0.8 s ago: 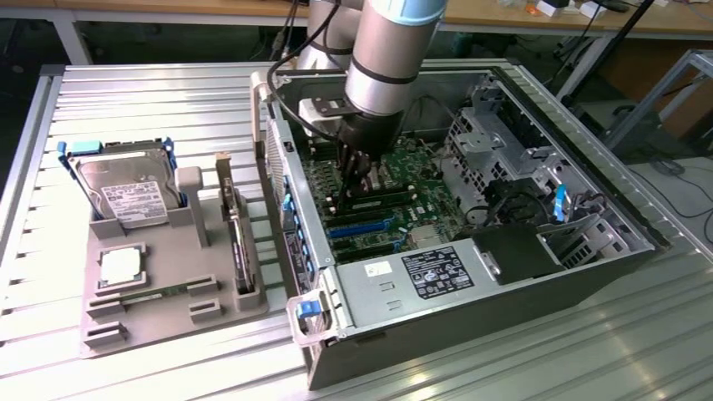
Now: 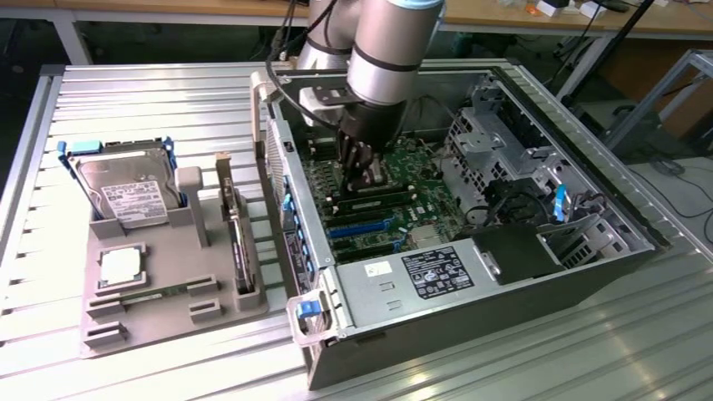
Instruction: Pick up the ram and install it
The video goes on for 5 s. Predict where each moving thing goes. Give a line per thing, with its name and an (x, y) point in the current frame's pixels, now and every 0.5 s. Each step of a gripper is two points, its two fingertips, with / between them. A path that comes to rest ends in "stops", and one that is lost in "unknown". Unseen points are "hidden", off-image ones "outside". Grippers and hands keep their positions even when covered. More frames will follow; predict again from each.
black robot gripper: (339, 197)/(341, 196) (361, 193)/(364, 192) (384, 189)/(386, 187) (402, 185)/(404, 184) (414, 179)/(416, 178) (426, 160)/(429, 159) (431, 152)/(433, 151) stops

